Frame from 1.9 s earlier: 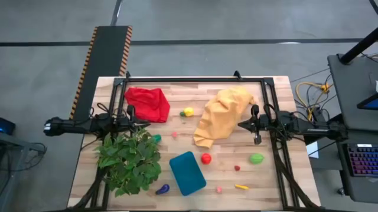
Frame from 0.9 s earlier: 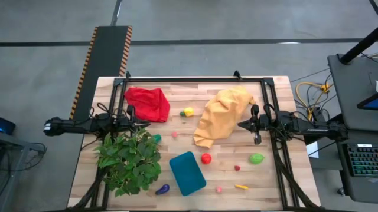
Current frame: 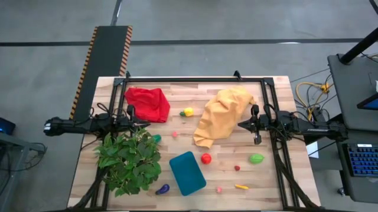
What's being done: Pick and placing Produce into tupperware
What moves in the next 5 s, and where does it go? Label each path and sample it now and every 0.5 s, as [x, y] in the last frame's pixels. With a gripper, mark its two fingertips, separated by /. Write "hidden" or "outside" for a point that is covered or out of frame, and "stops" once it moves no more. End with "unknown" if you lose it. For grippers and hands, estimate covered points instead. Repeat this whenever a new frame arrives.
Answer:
robot's left gripper: [150, 123]/[150, 124] [150, 123]/[150, 124] [150, 123]/[150, 124] [150, 123]/[150, 124] [150, 123]/[150, 124] [150, 123]/[150, 124] [149, 122]/[149, 123] [146, 116]/[146, 118] [146, 115]/[147, 118] [146, 114]/[146, 118] [149, 116]/[149, 120]
robot's right gripper: [237, 124]/[237, 124] [237, 124]/[237, 124] [237, 124]/[237, 124] [237, 124]/[237, 124] [237, 124]/[237, 124] [237, 124]/[237, 124] [238, 123]/[238, 123] [246, 120]/[245, 117] [249, 132]/[246, 123] [253, 141]/[253, 132] [261, 157]/[263, 148]

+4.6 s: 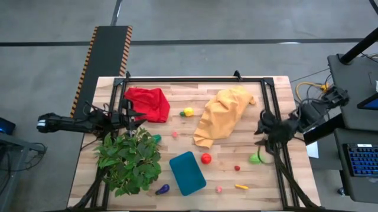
green toy lime: [256, 158] [256, 158] [256, 158] [256, 158] [256, 158] [256, 158] [256, 158] [256, 159] [256, 159] [236, 160] [216, 160]
robot's right gripper: [254, 144]/[254, 136] [262, 160]/[264, 151] [259, 165]/[262, 153] [259, 165]/[259, 151] [257, 166]/[257, 153] [257, 166]/[257, 153] [256, 165]/[256, 153] [255, 165]/[256, 154] [254, 162]/[254, 154] [233, 159]/[236, 151] [213, 165]/[216, 156]

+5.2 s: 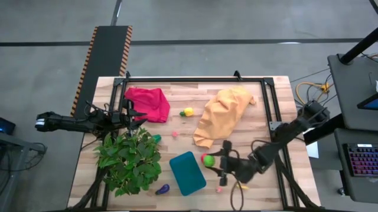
green toy lime: [209, 161] [196, 160] [188, 160] [185, 162] [181, 164] [182, 167] [181, 165] stops
robot's right gripper: [205, 165]/[206, 156] [192, 167]/[192, 157] [182, 167]/[182, 158] [180, 169]/[179, 160] [181, 169]/[179, 159] [178, 163]/[178, 152] [196, 154]/[196, 143] [230, 156]/[233, 147] [233, 170]/[235, 161] [233, 173]/[235, 164] [235, 173]/[237, 164]

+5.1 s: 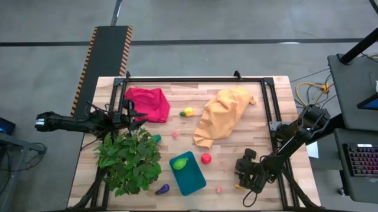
small red toy strawberry: hidden hidden [234, 167] [229, 169] [223, 172] [219, 171] [216, 169] [212, 165] [207, 161] [204, 159] [201, 157]
robot's right gripper: [235, 172]/[237, 164] [236, 170]/[237, 167] [234, 169]/[235, 166] [227, 171]/[228, 167] [221, 175]/[221, 171] [218, 173]/[218, 169] [214, 172]/[214, 168] [210, 167]/[210, 163] [205, 163]/[205, 159] [202, 161]/[202, 157] [199, 159]/[199, 155]

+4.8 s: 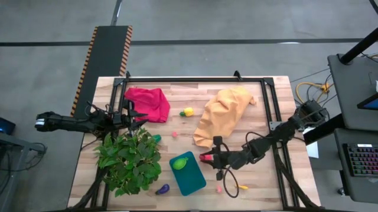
small red toy strawberry: [202, 157] [200, 156] [197, 154] [195, 155] [191, 158] [188, 161] [187, 161] [188, 160] hidden hidden hidden
robot's right gripper: [200, 159]/[200, 155] [197, 158]/[197, 154] [195, 157]/[194, 153] [193, 157]/[192, 153] [193, 161]/[192, 157] [186, 165]/[185, 161] [187, 162]/[186, 159] [189, 162]/[188, 158] [192, 161]/[191, 158] [191, 160]/[189, 157] [188, 161]/[187, 158]

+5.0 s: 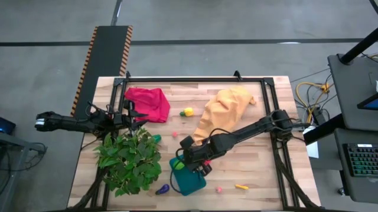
robot's right gripper: [188, 161]/[187, 158] [189, 163]/[187, 161] [187, 164]/[185, 161] [188, 164]/[186, 161] [188, 165]/[185, 161] [186, 164]/[183, 160] [189, 162]/[186, 157] [194, 158]/[192, 154] [201, 156]/[199, 152] [207, 160]/[206, 156] [213, 167]/[212, 163]

